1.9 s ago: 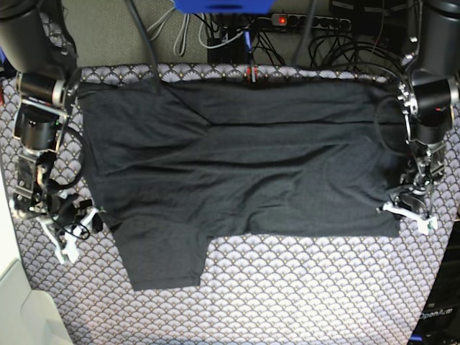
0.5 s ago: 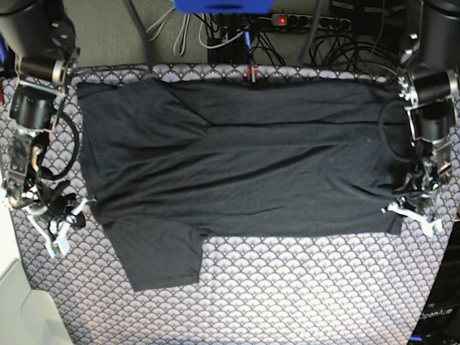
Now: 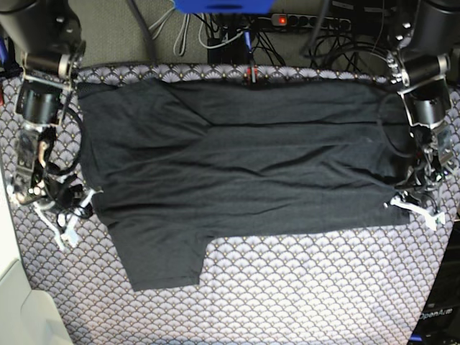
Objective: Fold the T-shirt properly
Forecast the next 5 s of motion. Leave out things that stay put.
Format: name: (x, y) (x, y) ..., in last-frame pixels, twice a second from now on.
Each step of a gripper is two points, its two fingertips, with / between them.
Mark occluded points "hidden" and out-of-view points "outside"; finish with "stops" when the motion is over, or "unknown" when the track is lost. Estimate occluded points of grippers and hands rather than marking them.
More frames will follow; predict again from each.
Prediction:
dark grey T-shirt: (234, 165) (234, 165) (234, 165) (234, 165) (235, 161) (239, 148) (240, 140) (240, 133) (241, 127) stops
robot's left gripper: (406, 208)/(405, 208) (408, 209)/(407, 210) (408, 209)/(407, 209) (408, 205)/(407, 206) (412, 207)/(411, 207) (413, 197)/(412, 198) (432, 190)/(431, 190) (429, 169)/(428, 170) (441, 156)/(440, 156) (437, 137)/(436, 137) (439, 132)/(433, 136)
robot's right gripper: (90, 211)/(89, 212) (103, 222)/(85, 225) (113, 210)/(97, 212) (106, 210)/(105, 210) (91, 210)/(90, 211) (90, 194)/(89, 195) (81, 181)/(80, 181) (87, 146)/(86, 147) (82, 132)/(81, 132) (93, 115)/(91, 116) (92, 114)/(91, 115)

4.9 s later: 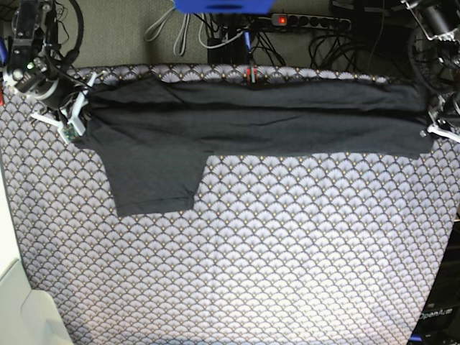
dark grey T-shirt: (241, 127) (241, 127) (241, 127) (241, 127) (241, 127) (241, 127) (241, 127) (244, 124) (247, 121) (250, 119) (252, 118)
robot's left gripper: (439, 132)/(434, 136) (438, 126)/(428, 132) (439, 126)/(429, 132) stops
robot's right gripper: (92, 114)/(91, 115) (93, 105)/(80, 114) (62, 142)/(47, 149) (105, 187)/(92, 195) (132, 197)/(120, 203) (132, 197)/(120, 204) (124, 194)/(123, 194) (129, 185)/(128, 186) (126, 137)/(125, 139) (113, 115)/(112, 116) (93, 107)/(91, 108)

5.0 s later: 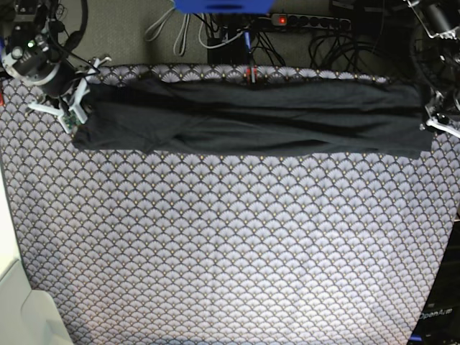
dark grey T-shirt: (252, 118) (252, 118) (252, 118) (252, 118) (251, 118) (250, 118) (250, 119) (250, 119) (250, 119) (246, 119) (241, 119)
robot's left gripper: (439, 122)/(429, 129) (443, 123)/(433, 129) (443, 122)/(432, 128) (442, 122)/(432, 128) (438, 122)/(428, 128) (433, 123)/(420, 126) (436, 123)/(415, 129) (441, 123)/(420, 127) (432, 124)/(412, 129) (424, 127)/(413, 130) (412, 132)/(410, 132)
robot's right gripper: (93, 107)/(91, 108) (105, 103)/(103, 104) (74, 113)/(64, 117) (90, 121)/(80, 126) (100, 117)/(90, 122) stops

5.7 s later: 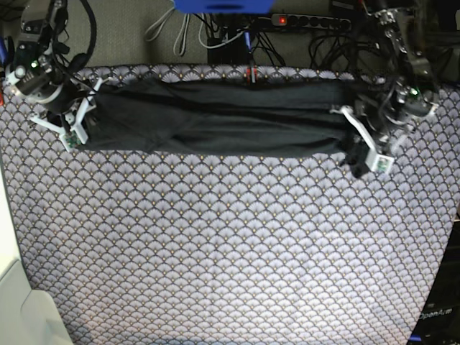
dark grey T-shirt: (234, 119) (220, 119) (208, 119) (202, 119) (201, 119) (201, 119) (201, 119) (201, 119) (201, 119) (202, 119) (205, 121)
robot's left gripper: (354, 139)/(352, 139) (290, 144)/(288, 143) (240, 136)/(238, 134) (211, 134)/(208, 132) (230, 130)/(213, 117) (251, 149)/(211, 118) (363, 152)/(321, 138) (365, 143)/(325, 132) stops
robot's right gripper: (97, 118)/(86, 124) (97, 121)/(86, 127) (94, 122)/(84, 127) (94, 122)/(84, 127) (94, 122)/(84, 127) (93, 122)/(83, 127) (84, 129)/(71, 134) (91, 121)/(72, 128) (94, 116)/(77, 120) (100, 120)/(83, 123) (102, 121)/(98, 121)

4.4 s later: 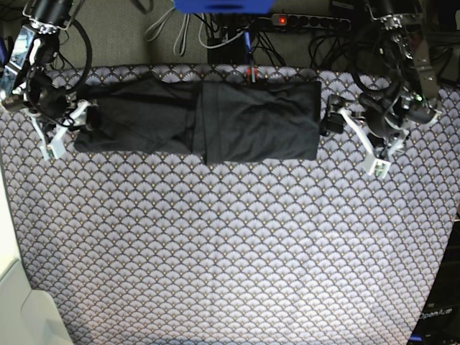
dark grey T-shirt: (201, 119) (204, 121) (215, 122) (234, 122) (251, 122) (262, 119) stops
robot's left gripper: (365, 144)/(325, 133) (365, 144)/(325, 134) (389, 144)/(348, 137) (413, 136)/(373, 134) (424, 124)/(385, 123) (436, 119)/(398, 121) (436, 119)/(398, 121) (435, 115)/(397, 116) (435, 115)/(397, 116) (434, 117)/(396, 118) (429, 119)/(390, 118)
robot's right gripper: (99, 120)/(82, 122) (102, 120)/(99, 121) (111, 137)/(107, 139) (185, 131)/(181, 134) (259, 125)/(256, 129) (294, 127)/(292, 130) (299, 135)/(297, 138) (305, 129)/(293, 143) (282, 135)/(272, 151) (274, 121)/(274, 122) (316, 84)/(316, 85)

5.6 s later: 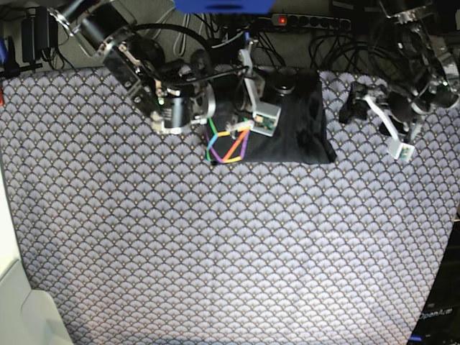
dark grey T-shirt: (266, 119) (266, 119) (266, 119) (264, 121) (261, 123) (264, 133) (237, 140) (214, 137) (208, 137) (209, 141) (209, 144)
robot's left gripper: (380, 131)/(343, 121) (341, 146)/(309, 138) (325, 131)/(300, 132) (313, 136)/(287, 135) (297, 138)/(286, 136) (298, 154)/(292, 152) (238, 180)/(234, 173) (191, 179)/(190, 171) (195, 175)/(195, 167) (197, 207)/(194, 159) (250, 261)/(225, 215)
robot's right gripper: (289, 83)/(288, 84) (281, 79)/(281, 81) (275, 76)/(275, 77) (270, 76)/(270, 77) (239, 123)/(238, 124) (202, 142)/(201, 143) (111, 169)/(110, 170) (73, 160)/(72, 161) (77, 155)/(77, 155) stops

